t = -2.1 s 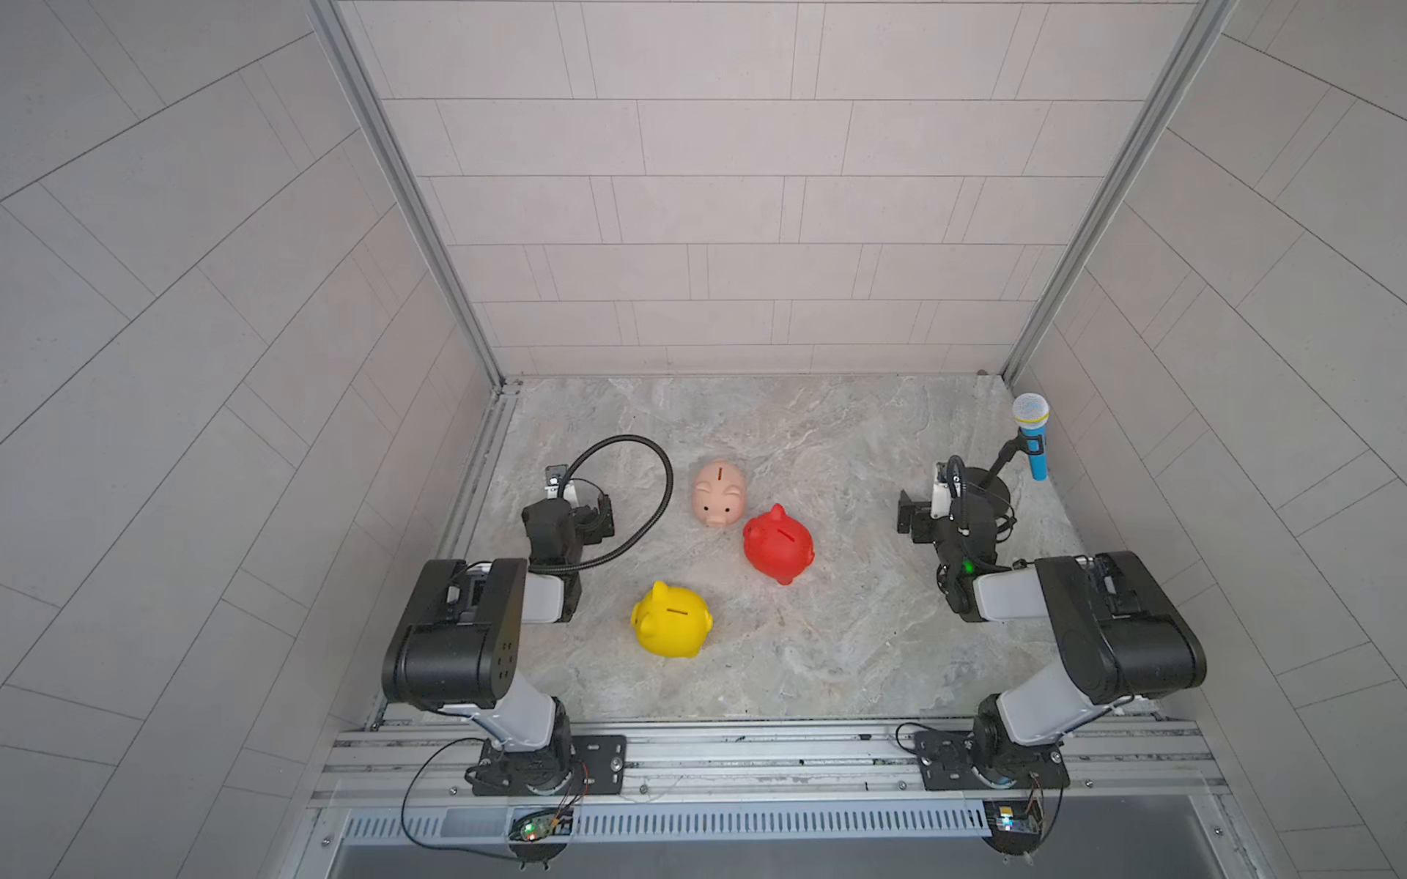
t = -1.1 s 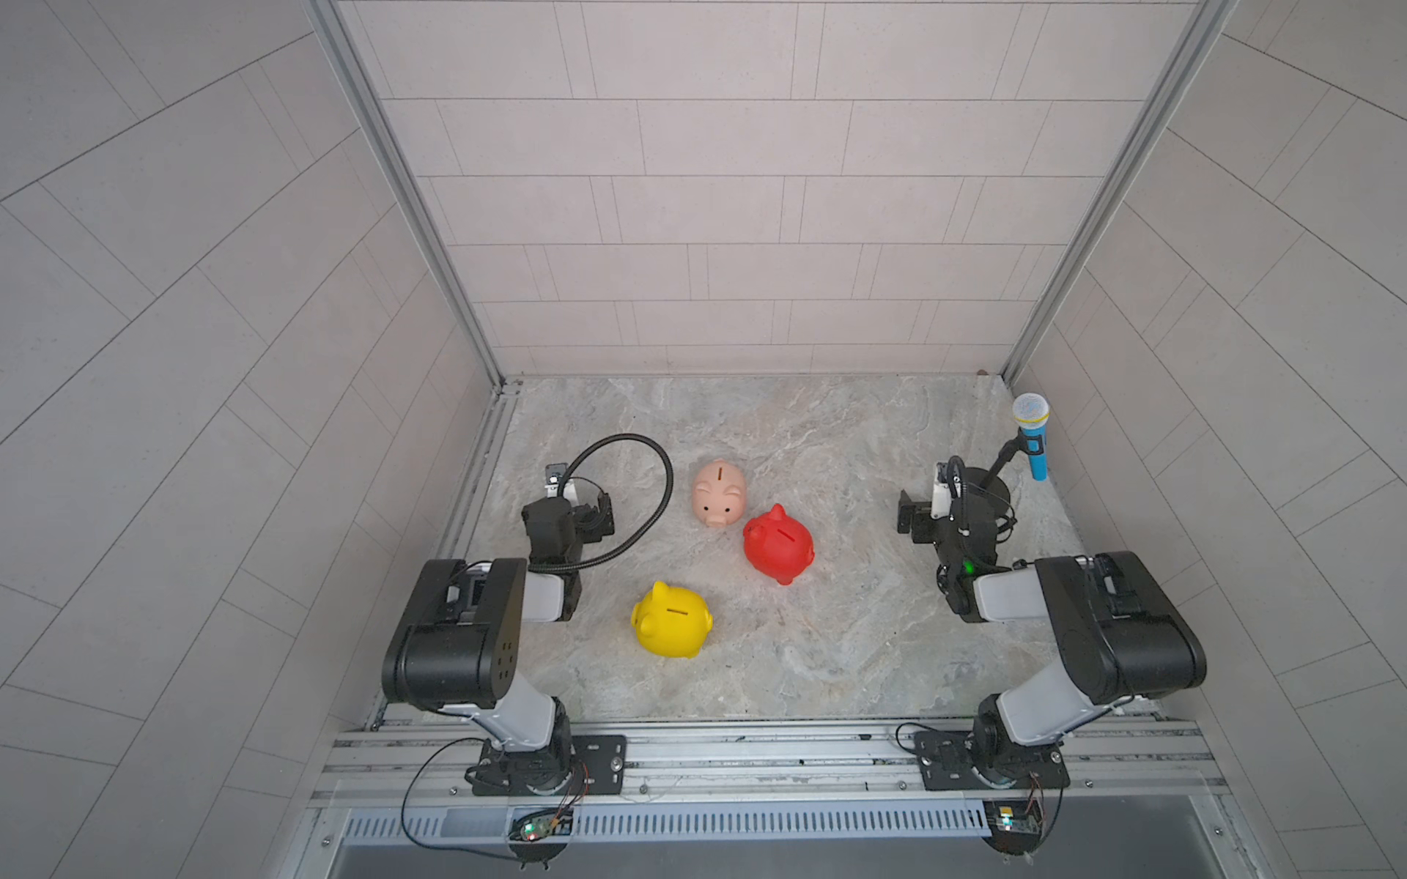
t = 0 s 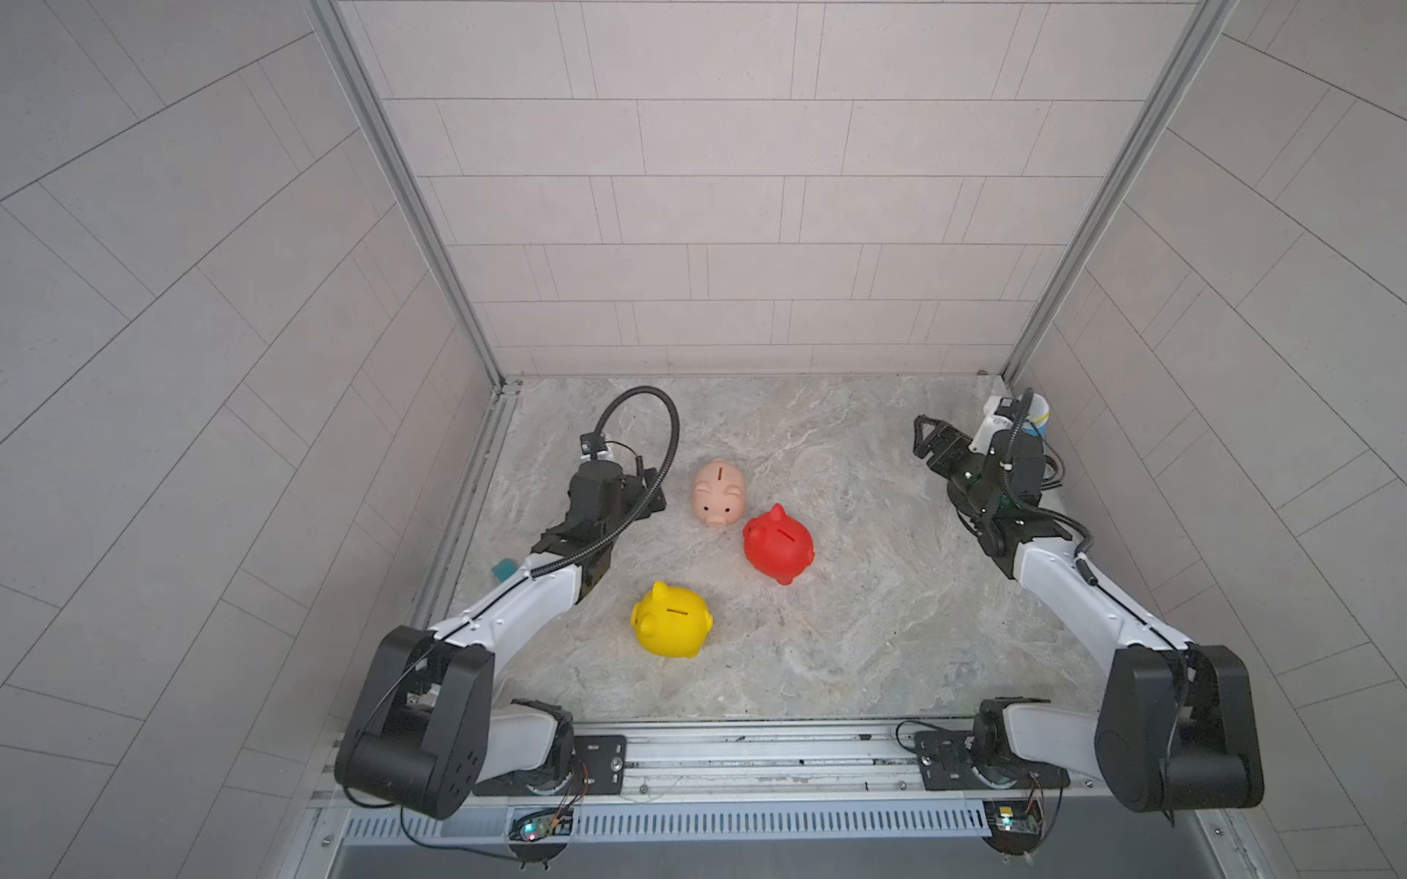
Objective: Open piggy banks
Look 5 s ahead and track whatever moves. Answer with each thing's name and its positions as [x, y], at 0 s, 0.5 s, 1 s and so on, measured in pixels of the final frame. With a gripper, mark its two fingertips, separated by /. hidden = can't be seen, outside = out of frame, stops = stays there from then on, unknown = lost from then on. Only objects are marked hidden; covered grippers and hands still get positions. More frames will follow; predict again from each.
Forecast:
yellow piggy bank: [673, 620] [673, 620] [673, 620] [689, 615] [738, 583] [775, 551] [789, 538] [769, 541] [757, 556] [746, 567] [750, 570]
red piggy bank: [778, 545] [778, 545] [776, 543] [783, 518] [790, 498] [792, 492] stops
left gripper: [602, 464]/[655, 470] [618, 492]/[662, 503] [611, 545]/[648, 567] [655, 556]/[682, 574] [715, 530]/[738, 549] [752, 506]/[775, 526] [765, 499]/[789, 519] [754, 497]/[774, 519] [720, 474]/[744, 491] [704, 500]/[728, 517] [726, 517]/[752, 533]
right gripper: [917, 437]/[923, 415] [822, 523]/[855, 501] [752, 596]/[776, 565] [776, 553]/[794, 528] [809, 531]/[825, 510] [823, 535]/[839, 515] [824, 532]/[838, 512] [791, 512]/[807, 494] [787, 536]/[805, 516] [788, 560]/[806, 540] [785, 548]/[802, 528]

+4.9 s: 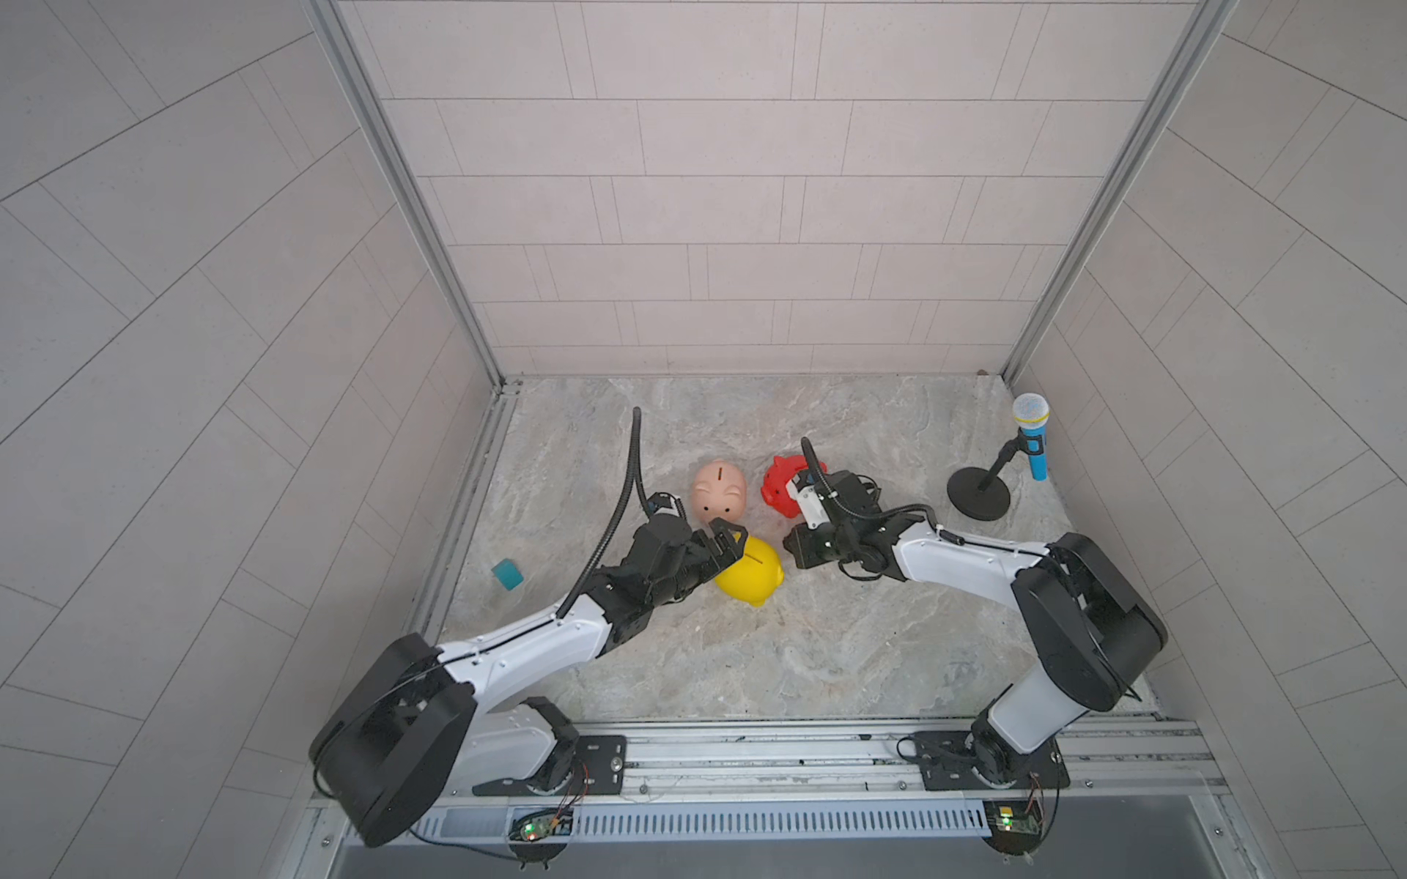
yellow piggy bank: [747, 569] [765, 576] [767, 576] [774, 582] [776, 574] [759, 569] [745, 569] [743, 569] [740, 569] [730, 568] [727, 562]
left gripper: [721, 521]/[747, 536] [756, 490]/[783, 510] [747, 483]/[774, 501] [756, 516]/[785, 530] [735, 524]/[763, 533] [705, 524]/[732, 534] [696, 513]/[724, 524] [718, 509]/[734, 529] [743, 530]/[743, 567] [744, 534]/[732, 575] [747, 536]/[732, 579]
right gripper: [783, 543]/[800, 523] [798, 580]/[816, 560] [818, 574]/[833, 554] [820, 582]/[835, 563] [809, 581]/[827, 561] [795, 575]/[815, 556] [790, 566]/[812, 546] [787, 564]/[809, 548] [786, 581]/[802, 565] [763, 573]/[774, 560] [756, 553]/[765, 543]

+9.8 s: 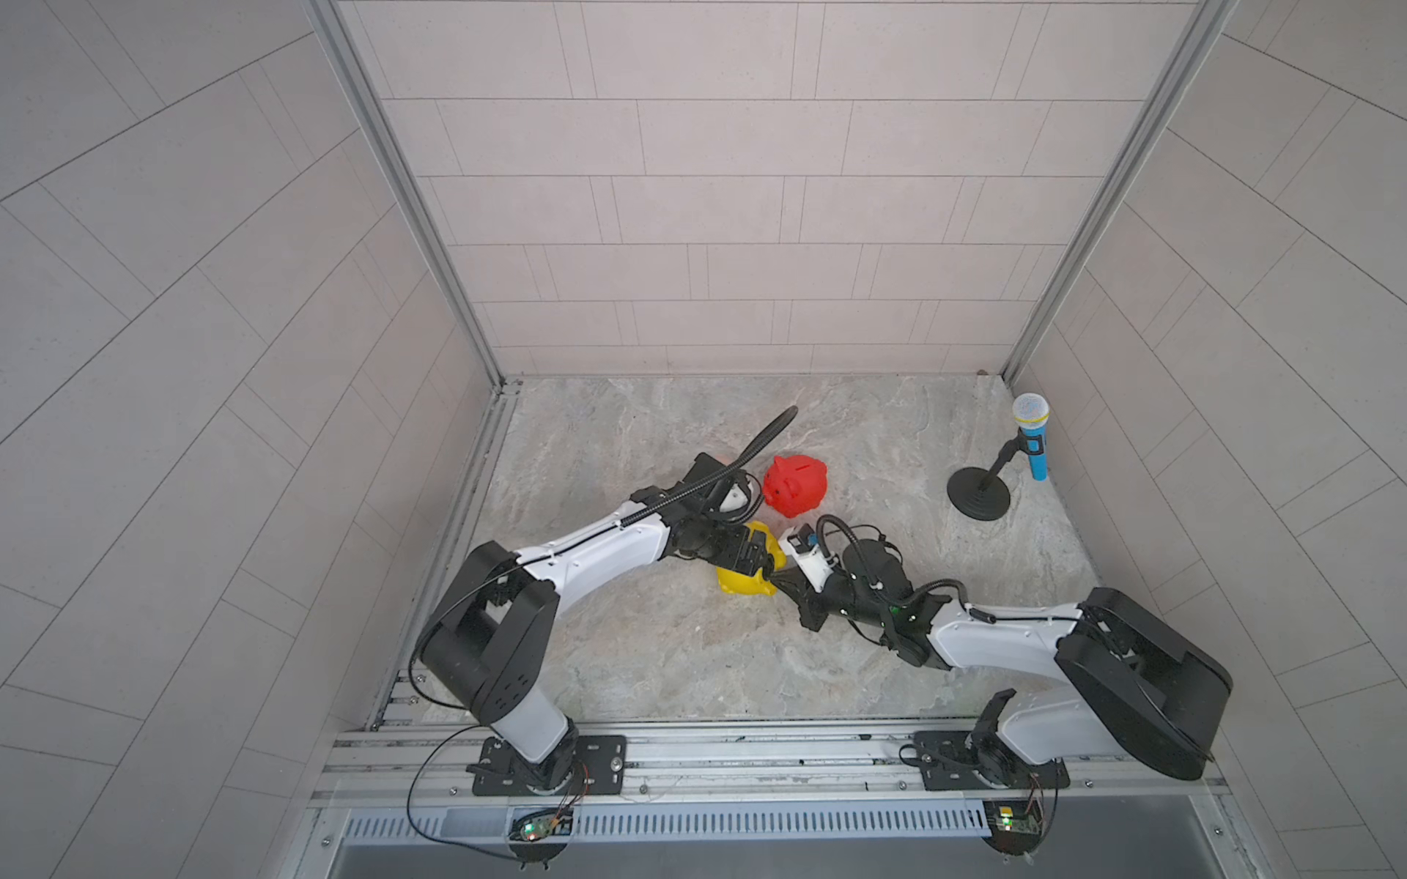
yellow piggy bank: [747, 560] [746, 559] [742, 555] [737, 552] [734, 552] [732, 556] [730, 558] [735, 559] [736, 557] [693, 539] [656, 518]
round black plug: [767, 569] [766, 568] [762, 564] [757, 560] [754, 562] [752, 567] [750, 569] [754, 570] [760, 583] [751, 579] [724, 567]
left gripper: [765, 534]/[752, 576] [765, 532]/[752, 574] [762, 530]/[749, 571] [758, 527]/[744, 569] [755, 528]/[742, 570] [752, 531]/[739, 572] [750, 534]/[736, 574] [754, 535]/[741, 575] [756, 534]/[743, 574] [709, 523]/[703, 564] [661, 507]/[667, 549]
right gripper: [769, 578]/[772, 571] [765, 572]/[767, 565] [760, 566]/[762, 559] [755, 563]/[758, 556] [753, 564]/[756, 558] [750, 569]/[754, 562] [747, 571]/[752, 566] [752, 575]/[757, 570] [758, 587]/[762, 581] [749, 581]/[754, 575] [722, 570]/[726, 563]

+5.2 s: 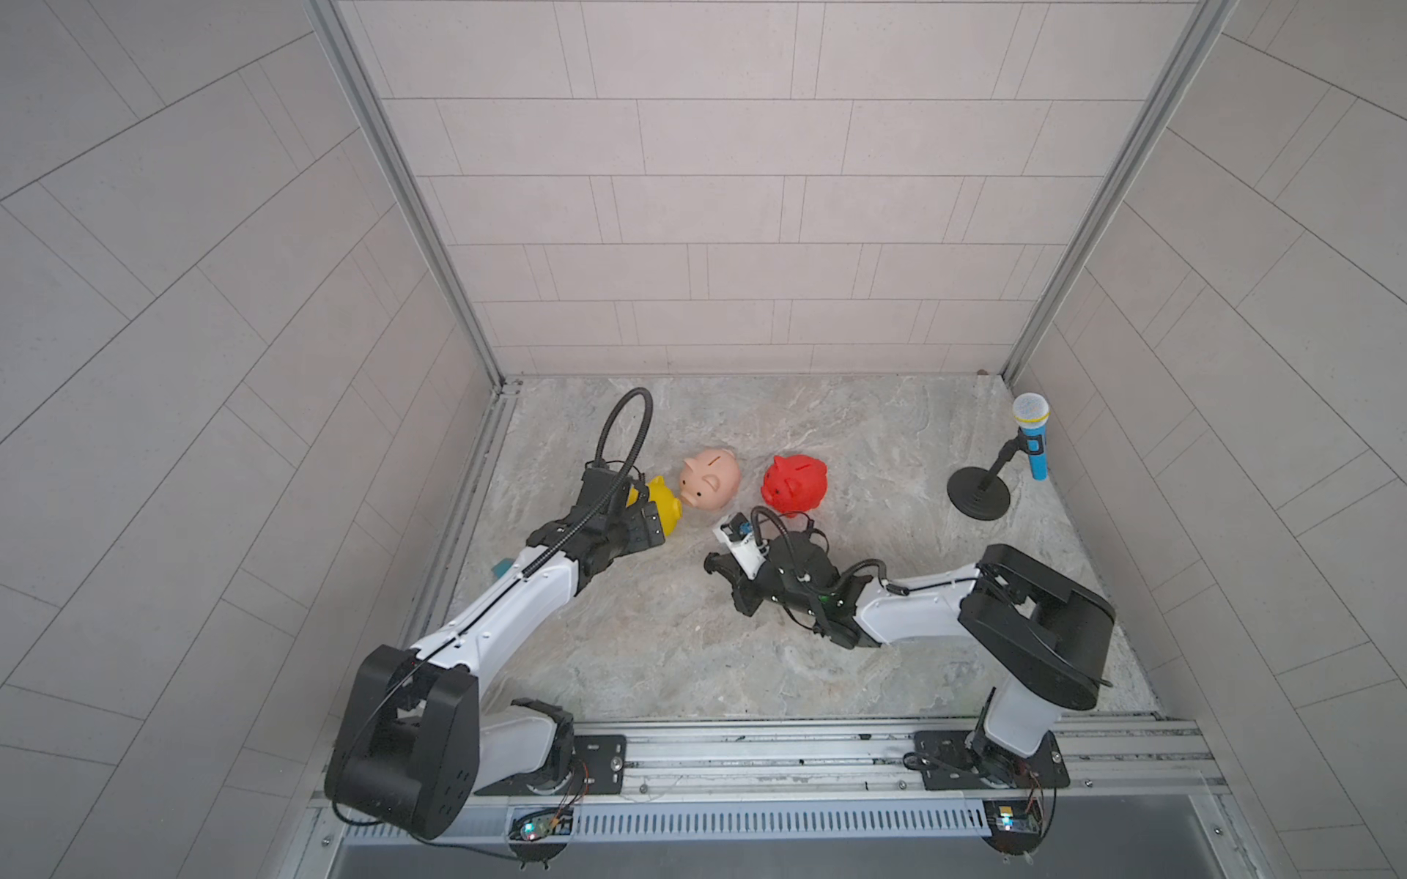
pink piggy bank: [710, 479] [710, 479] [710, 479] [710, 479] [710, 479] [710, 479] [712, 481] [727, 498] [750, 538] [758, 551] [763, 558]
round black plug: [710, 565] [666, 574] [657, 589] [649, 602] stops
left gripper: [648, 501]/[660, 543] [598, 488]/[622, 523] [600, 486]/[624, 520] [605, 481]/[629, 513] [639, 444]/[661, 471] [673, 407]/[693, 429] [723, 414]/[736, 438] [739, 437]/[751, 461] [761, 469]/[777, 490] [763, 487]/[780, 508] [761, 505]/[780, 525]
right gripper: [708, 567]/[712, 560] [664, 576]/[668, 569] [655, 591]/[659, 585] [649, 599]/[660, 588] [688, 559]/[708, 546] [727, 519]/[757, 504] [772, 514]/[801, 499] [793, 530]/[822, 514] [806, 548]/[835, 532] [808, 557]/[837, 542] [807, 564]/[836, 549]

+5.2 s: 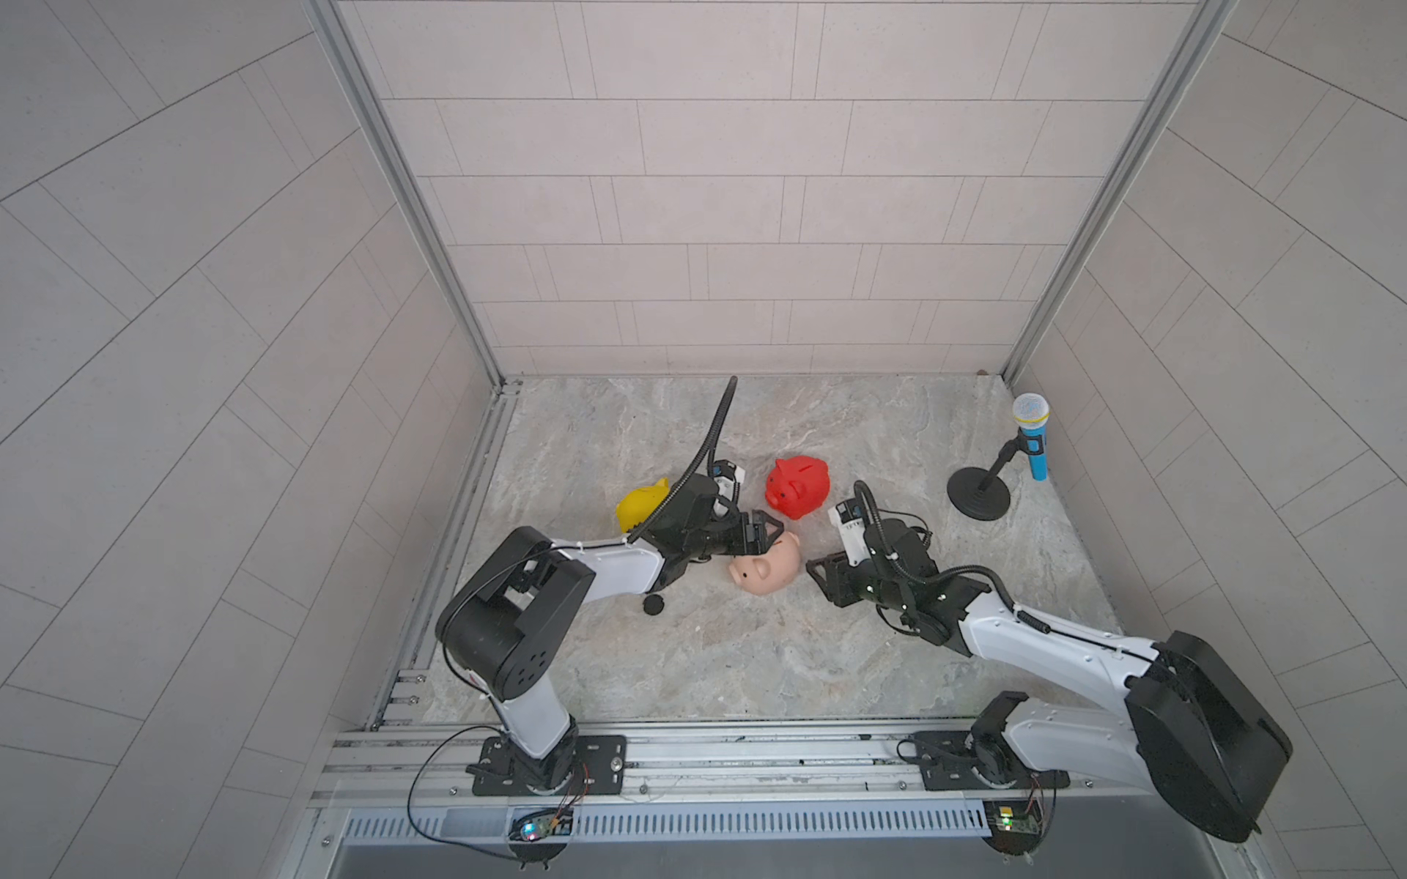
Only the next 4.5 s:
left gripper: [761, 512]/[780, 532] [755, 517]/[780, 533] [745, 507]/[771, 524] [728, 505]/[750, 525] [719, 512]/[739, 538] [719, 512]/[738, 536] [725, 506]/[740, 531] [735, 505]/[747, 532] [747, 515]/[756, 543] [764, 523]/[764, 560]
right gripper: [807, 567]/[835, 552] [805, 564]/[835, 548] [806, 558]/[835, 543] [803, 557]/[834, 542] [794, 558]/[824, 542] [774, 557]/[805, 541] [762, 541]/[792, 529] [760, 532]/[791, 521] [769, 530]/[799, 518] [796, 538]/[827, 525]

